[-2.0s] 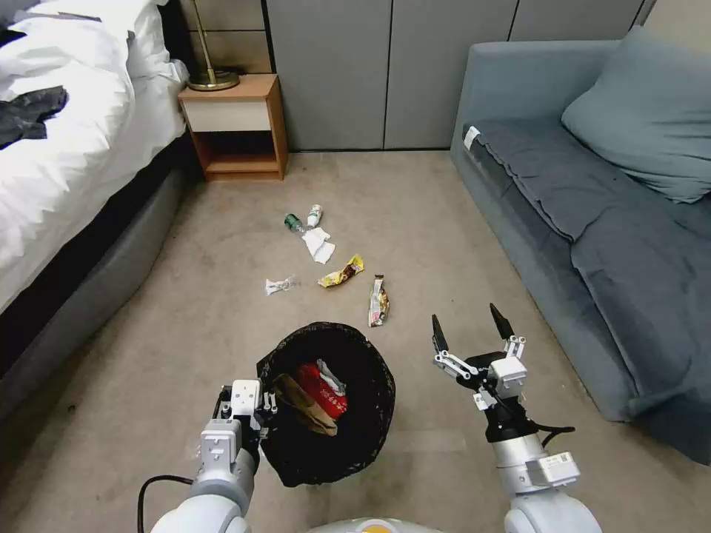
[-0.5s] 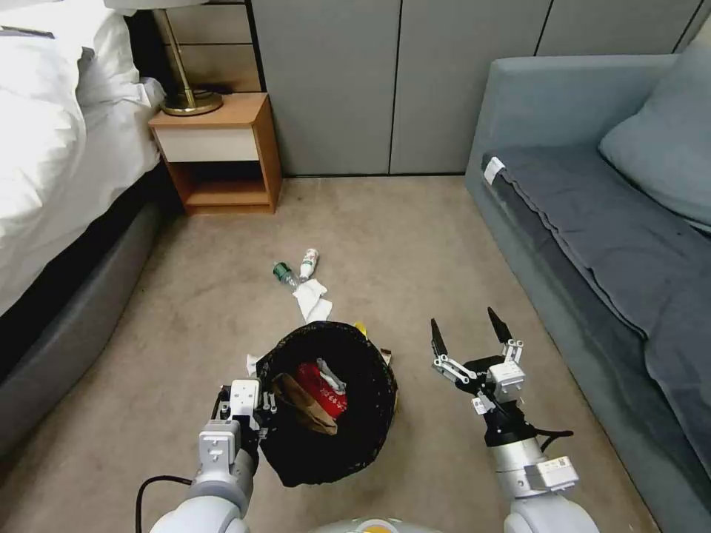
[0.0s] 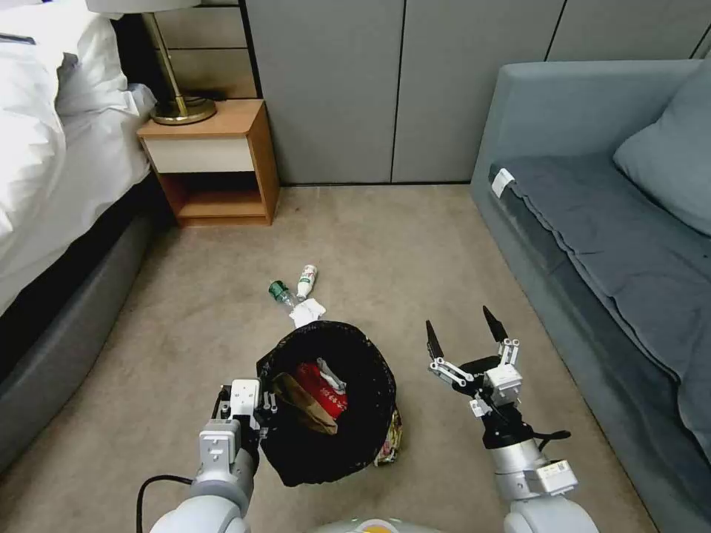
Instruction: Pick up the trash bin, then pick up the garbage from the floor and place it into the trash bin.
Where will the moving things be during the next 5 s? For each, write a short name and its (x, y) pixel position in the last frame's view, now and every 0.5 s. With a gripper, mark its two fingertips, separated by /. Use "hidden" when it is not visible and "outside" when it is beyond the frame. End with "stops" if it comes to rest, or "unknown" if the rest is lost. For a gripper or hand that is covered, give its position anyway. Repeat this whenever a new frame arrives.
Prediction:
trash bin with black liner: (327, 403) (329, 403) (328, 403) (328, 404) (326, 404) (326, 406) (327, 409) (328, 410) (330, 411) (332, 412) (339, 413)
silver snack wrapper: (388, 425) (393, 423) (431, 431) (449, 436) (452, 437) (452, 437) (453, 436) (455, 432) (455, 429) (457, 416) (407, 325)
white paper tissue: (310, 322) (317, 320) (365, 321) (390, 322) stops
clear plastic bottle with green label: (284, 297) (292, 294) (342, 288) (369, 285) stops
robot's right gripper: (483, 310)/(428, 324) (483, 307)/(428, 322) (484, 313)/(427, 328) (475, 339)/(426, 352) (480, 387)/(438, 399) (485, 425)/(445, 432) (481, 439)/(443, 444) (471, 437)/(447, 440) (460, 437)/(457, 438) (459, 425)/(459, 425) (400, 335)/(400, 335)

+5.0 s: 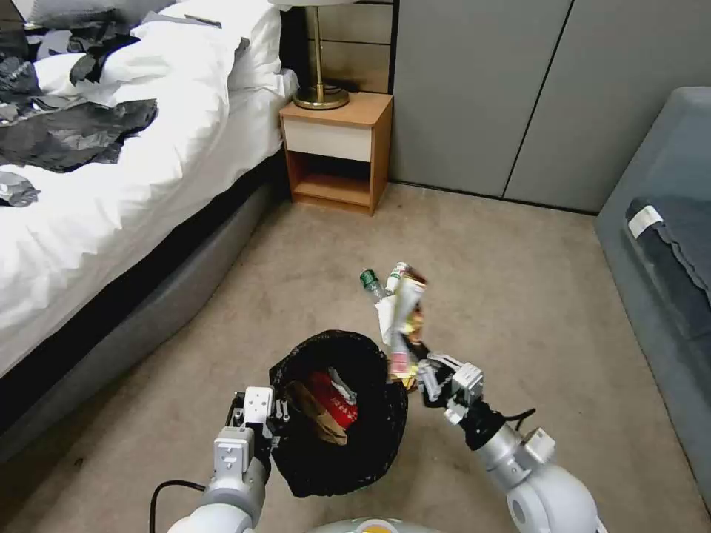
silver snack wrapper: (407, 325) (334, 380) (331, 407) (330, 419) (331, 421) (331, 423) (328, 424) (328, 424) (327, 422) stops
yellow snack wrapper: (418, 375) (418, 375) (418, 375) (418, 375) (418, 375) (418, 375) (418, 375) (418, 375) (421, 409) (421, 438) (421, 444)
white paper tissue: (394, 322) (394, 322) (394, 322) (394, 322) (394, 322) (394, 322) (394, 322) (394, 322) (397, 345) (398, 367) (398, 371)
clear plastic bottle with green label: (373, 285) (373, 285) (373, 285) (373, 285) (373, 285) (373, 285) (373, 285) (373, 285) (374, 305) (375, 323) (375, 326)
robot's right gripper: (400, 335)/(400, 335) (335, 391)/(335, 391) (344, 394)/(338, 404) (357, 381)/(335, 421) (385, 332)/(345, 384) (514, 288)/(450, 298) (506, 333)/(448, 338) (503, 331)/(447, 337) (500, 329)/(443, 338) (495, 317)/(438, 332) (454, 322)/(420, 358)

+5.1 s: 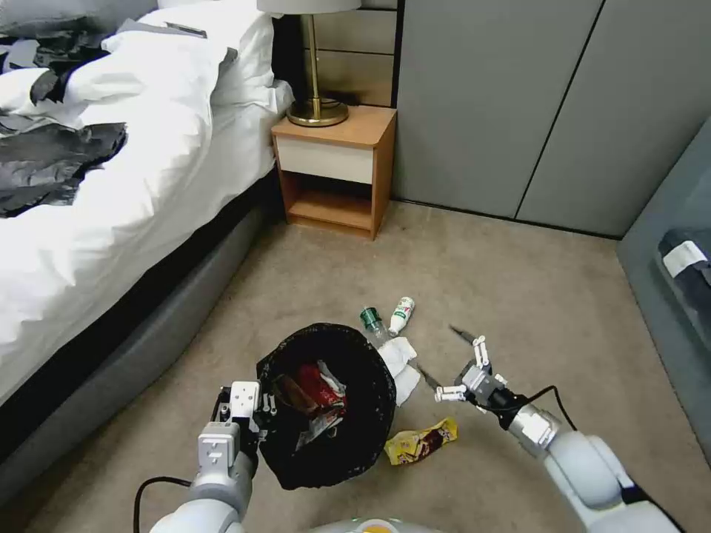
silver snack wrapper: (320, 423) (314, 424) (314, 431) (314, 434) (313, 436) (315, 436) (315, 437) (316, 437) stops
yellow snack wrapper: (421, 444) (421, 444) (421, 444) (421, 442) (422, 435) (422, 431) (426, 387) (410, 361) (366, 362) (331, 367) (329, 389)
robot's right gripper: (448, 331)/(419, 371) (440, 396)/(440, 446) (435, 418)/(437, 468) (430, 421)/(430, 469) (430, 424)/(428, 456) (431, 431)/(430, 439) (435, 428)/(435, 428) (430, 339)/(430, 339) (381, 328)/(381, 328) (334, 402)/(333, 402) (339, 402)/(331, 420)

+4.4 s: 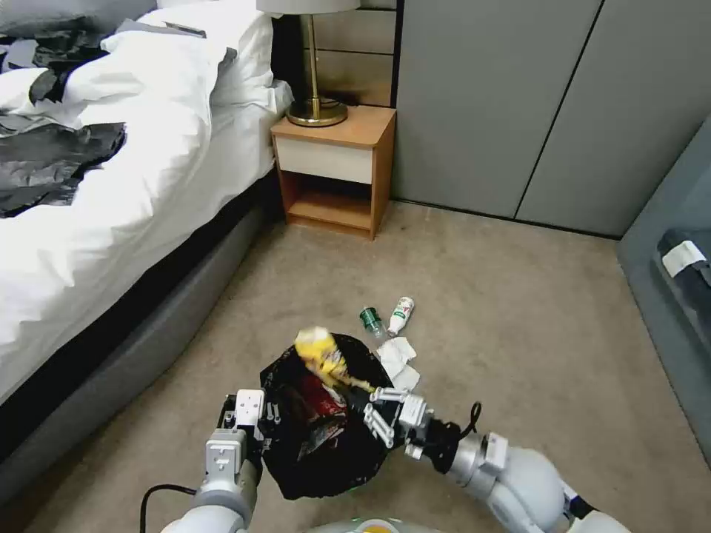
trash bin with black liner: (329, 416) (329, 415) (329, 414) (329, 413) (321, 405) (315, 398) (313, 393) stops
silver snack wrapper: (321, 435) (321, 434) (320, 432) (320, 431) (313, 424) (307, 418) stops
yellow snack wrapper: (331, 362) (330, 385) (328, 407) (327, 430) (322, 421) (317, 413) stops
white paper tissue: (398, 371) (398, 371) (398, 371) (398, 371) (398, 371) (398, 374) (399, 390) (401, 410) (402, 424) stops
clear plastic bottle with green label: (375, 326) (375, 326) (375, 326) (375, 326) (375, 326) (375, 329) (375, 342) (376, 359) (378, 372) stops
robot's left gripper: (270, 385)/(271, 385) (271, 384)/(272, 384) (271, 384)/(272, 384) (271, 384)/(271, 384) (258, 380)/(258, 380) (255, 370)/(256, 370) (253, 367)/(254, 367) (249, 362)/(250, 362) (250, 364)/(250, 364) (251, 364)/(252, 364) (252, 370)/(253, 370)
robot's right gripper: (336, 393)/(336, 393) (338, 404)/(333, 416) (347, 393)/(328, 437) (364, 349)/(334, 405) (450, 290)/(392, 310) (469, 326)/(414, 341) (476, 321)/(422, 336) (471, 320)/(418, 336) (459, 324)/(409, 344) (437, 371)/(398, 393) (419, 410)/(386, 433)

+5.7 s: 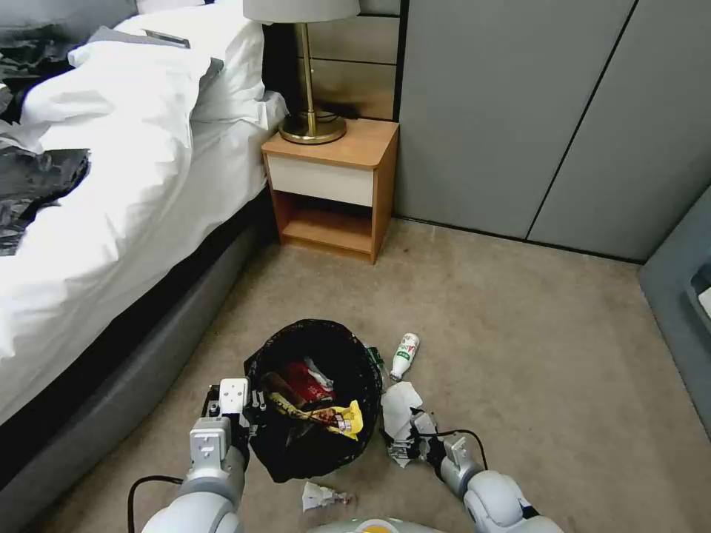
trash bin with black liner: (314, 400) (314, 400) (314, 400) (314, 401) (315, 400) (317, 402) (321, 401) (322, 402) (327, 408) (325, 403) (319, 399)
yellow snack wrapper: (318, 415) (318, 415) (318, 416) (318, 417) (319, 416) (322, 418) (325, 419) (327, 420) (332, 423) (330, 420) (324, 415)
white paper tissue: (402, 424) (402, 423) (401, 421) (401, 411) (391, 345) (328, 341) (320, 423) (321, 411) (330, 402) (337, 399) (330, 394)
robot's left gripper: (254, 374)/(255, 374) (254, 374)/(255, 374) (255, 374)/(256, 374) (255, 375)/(256, 375) (257, 374)/(258, 374) (258, 375)/(259, 375) (262, 373)/(263, 373) (264, 375)/(264, 375) (269, 379)/(270, 379) (266, 377)/(267, 377) (254, 371)/(254, 371)
robot's right gripper: (411, 409)/(381, 431) (413, 416)/(397, 427) (404, 413)/(404, 414) (404, 400)/(403, 400) (396, 334)/(396, 334) (341, 329)/(340, 329) (321, 398)/(321, 399) (333, 389)/(332, 390) (360, 368)/(341, 389) (379, 360)/(345, 397) (450, 275)/(396, 304)

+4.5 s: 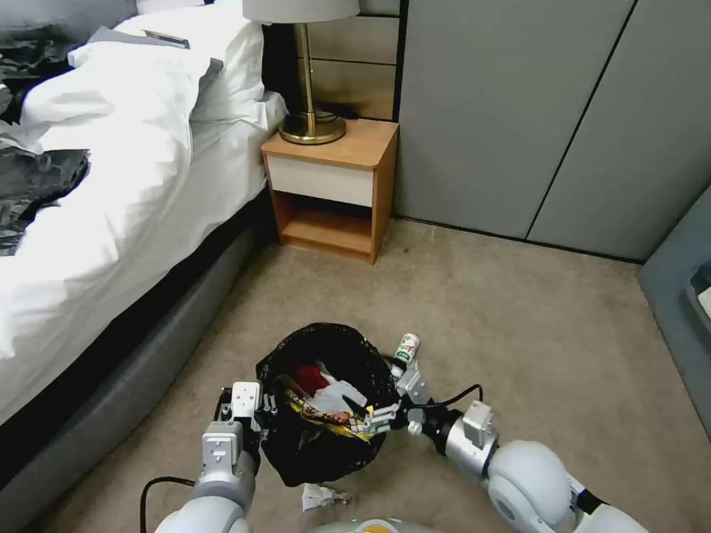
trash bin with black liner: (325, 403) (319, 399) (312, 395) (308, 396) (307, 406) (307, 415) (305, 419) (304, 423) stops
silver snack wrapper: (318, 425) (311, 421) (304, 418) (300, 415) hidden hidden hidden hidden hidden hidden hidden
yellow snack wrapper: (330, 420) (324, 415) (318, 409) (314, 410) (314, 419) (313, 429) (313, 432) (312, 435) stops
white paper tissue: (337, 399) (330, 394) (323, 389) (318, 390) (318, 401) (317, 411) (316, 413) stops
clear plastic bottle with green label: hidden hidden hidden (378, 372) (378, 372) (378, 372) (377, 372) (377, 373) (372, 373) (380, 368) (347, 284)
robot's left gripper: (266, 377)/(267, 377) (254, 371)/(254, 371) (247, 366)/(247, 366) (248, 368)/(248, 368) (251, 372)/(251, 372) (249, 392)/(249, 392) (244, 405)/(245, 405) (246, 408)/(247, 408) (248, 405)/(248, 405) stops
robot's right gripper: (379, 360)/(345, 397) (450, 275)/(396, 304) (499, 316)/(446, 331) (481, 318)/(431, 332) (423, 314)/(386, 331) (392, 337)/(363, 357) (379, 344)/(351, 364) (378, 348)/(351, 365) (373, 356)/(358, 365) (377, 350)/(369, 354) (340, 268)/(329, 275)

